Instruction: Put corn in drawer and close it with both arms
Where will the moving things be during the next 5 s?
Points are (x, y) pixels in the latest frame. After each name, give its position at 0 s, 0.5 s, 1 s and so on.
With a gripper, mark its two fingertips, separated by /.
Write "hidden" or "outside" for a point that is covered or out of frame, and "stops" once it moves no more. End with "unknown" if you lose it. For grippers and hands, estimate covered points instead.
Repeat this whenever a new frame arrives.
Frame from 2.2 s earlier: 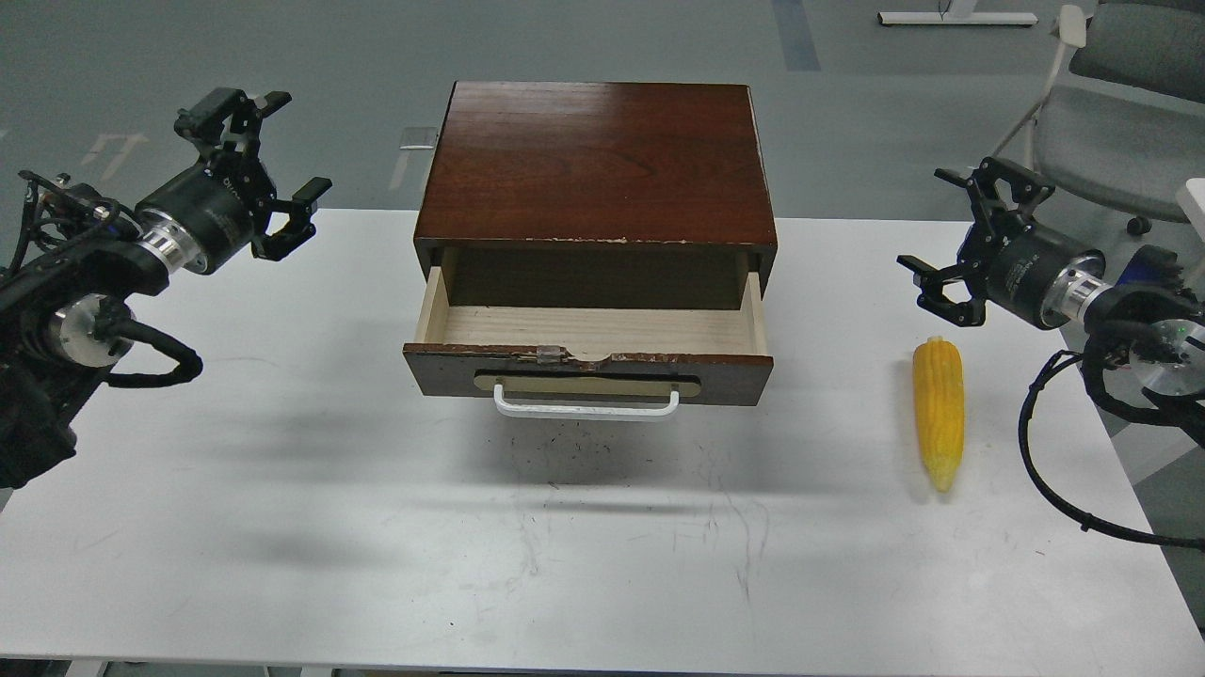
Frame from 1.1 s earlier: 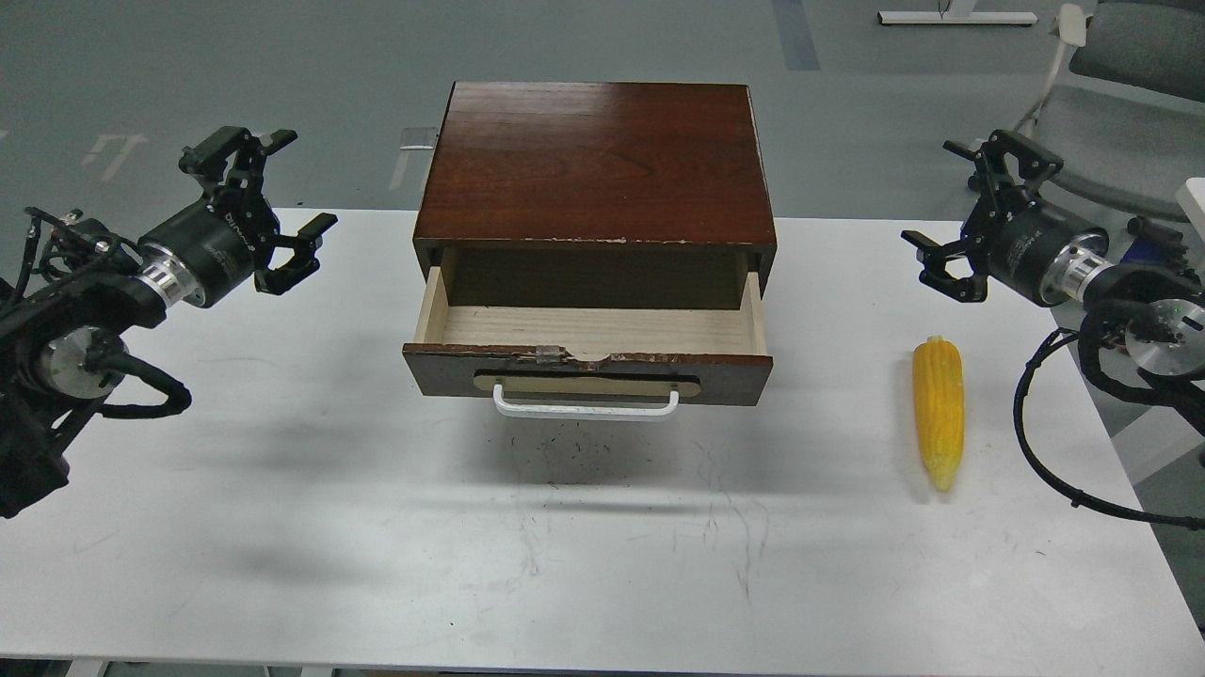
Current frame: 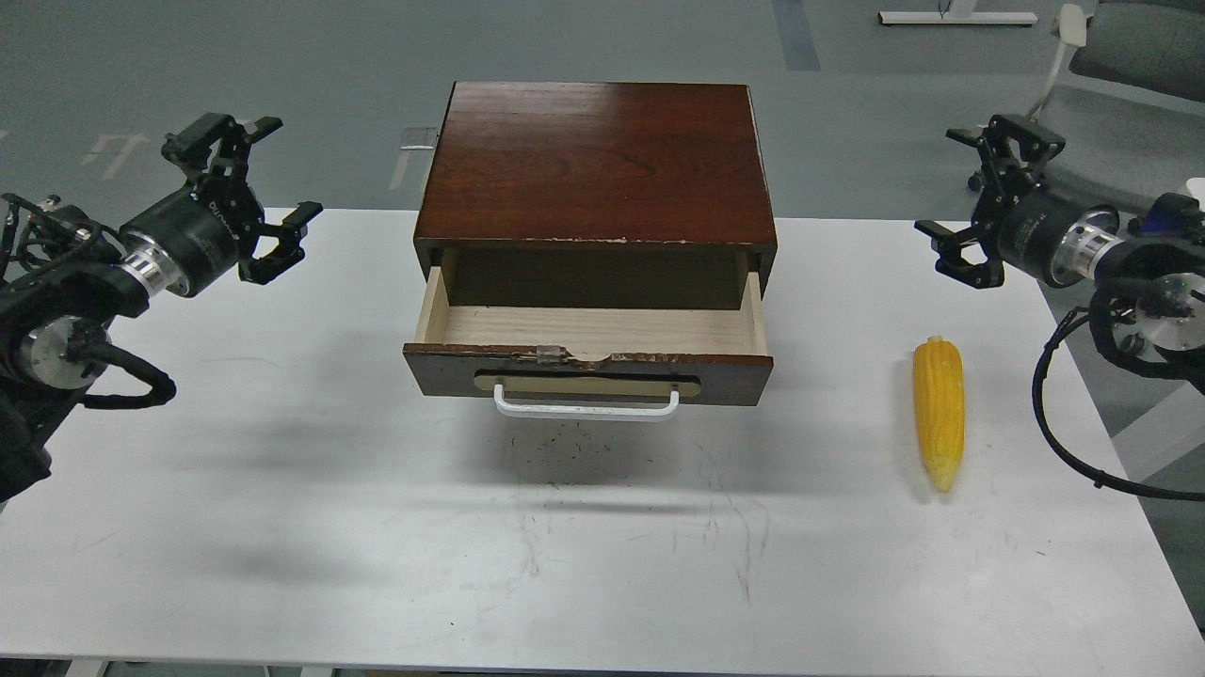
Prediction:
yellow corn cob: (940, 412) (940, 412) (940, 412) (940, 412) (940, 412) (925, 294) (849, 99) (744, 168) (640, 257) (604, 277) (584, 257)
robot's left gripper: (267, 114)/(309, 192) (276, 124)/(316, 200) (278, 126)/(318, 202) (269, 117)/(310, 194) (268, 115)/(308, 192) (269, 117)/(309, 193) (271, 109)/(311, 186) (271, 101)/(311, 179) (259, 88)/(301, 168) (233, 79)/(277, 160) (224, 72)/(269, 154)
robot's right gripper: (956, 136)/(923, 220) (1004, 176)/(1037, 239) (974, 262)/(1041, 293) (943, 317)/(1013, 330) (923, 384)/(962, 395) (915, 363)/(915, 363) (850, 66)/(850, 66) (675, 208)/(675, 208) (640, 282)/(640, 282) (603, 353)/(612, 291) (597, 327)/(615, 247)

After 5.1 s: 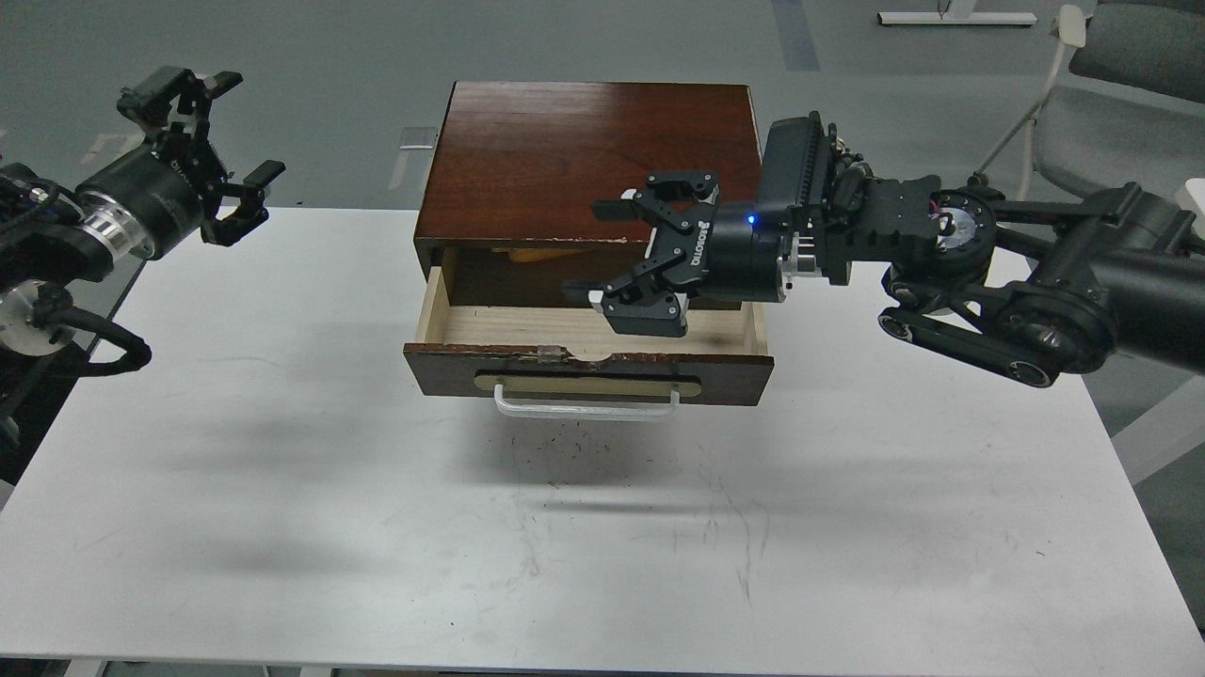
yellow corn cob: (580, 252) hidden (586, 308) (589, 337) stops
robot's left gripper: (224, 66)/(269, 149) (222, 64)/(267, 147) (192, 32)/(239, 119) (199, 5)/(243, 91) (327, 19)/(312, 39) (501, 223)/(501, 223) (558, 419)/(558, 419) (552, 467)/(552, 467) (580, 455)/(580, 455) (562, 443)/(562, 443) (564, 424)/(564, 424)
robot's right gripper: (567, 285)/(596, 211) outside outside (920, 18)/(872, 112) (926, 82)/(880, 167) (916, 125)/(875, 206) (921, 138)/(880, 217) (921, 145)/(881, 221) (918, 148)/(878, 223) (919, 157)/(880, 231) (910, 157)/(872, 231)

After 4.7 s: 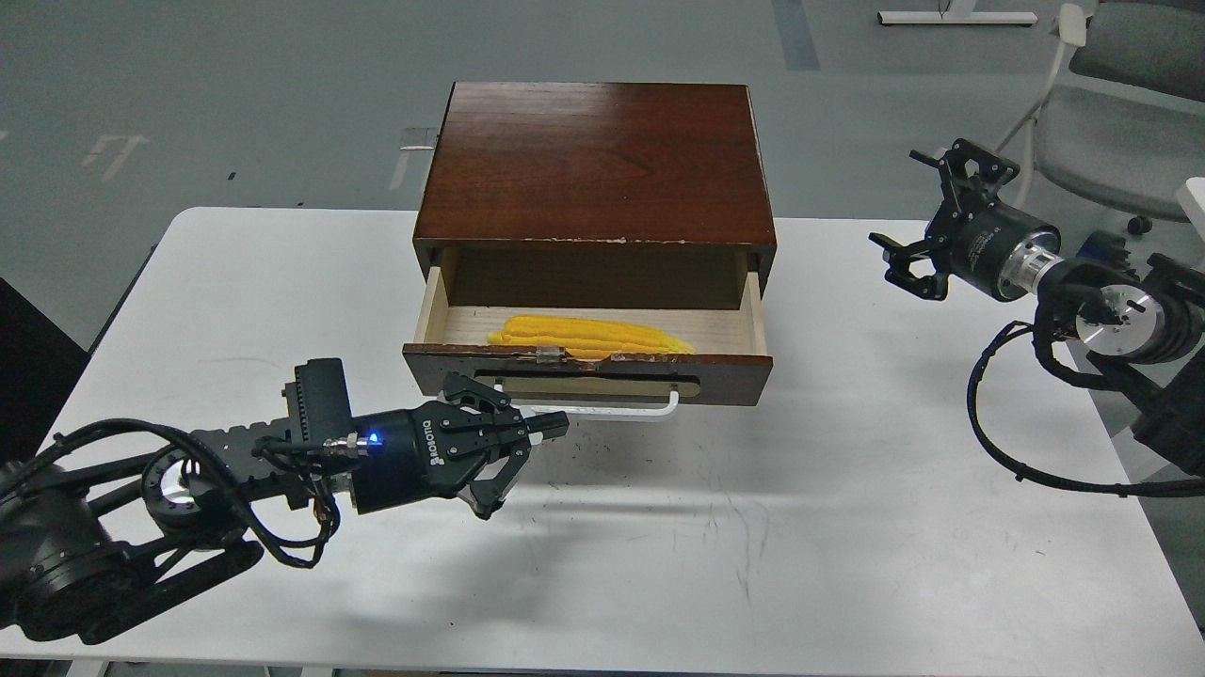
yellow corn cob: (589, 340) (589, 340) (589, 333) (591, 311) (592, 289) (593, 275) hidden hidden hidden hidden hidden
wooden drawer with white handle: (589, 333) (589, 333) (589, 327) (591, 307) (593, 287) (595, 268) (595, 256) stops
robot's left gripper: (570, 428)/(570, 428) (558, 426)/(558, 426) (553, 420)/(553, 420) (563, 397)/(563, 397) (560, 362)/(560, 362) (575, 334)/(575, 334) (581, 329)/(581, 329) (586, 319)/(585, 318) (577, 393)/(551, 332) outside (217, 87)/(251, 163)
robot's right gripper: (918, 158)/(879, 232) (904, 156)/(865, 230) (908, 156)/(869, 230) (905, 160)/(867, 234) (914, 167)/(876, 241) (919, 169)/(880, 243) (918, 179)/(880, 252) (918, 184)/(880, 257) (917, 189)/(882, 262) (921, 171)/(884, 246) (965, 94)/(908, 169)

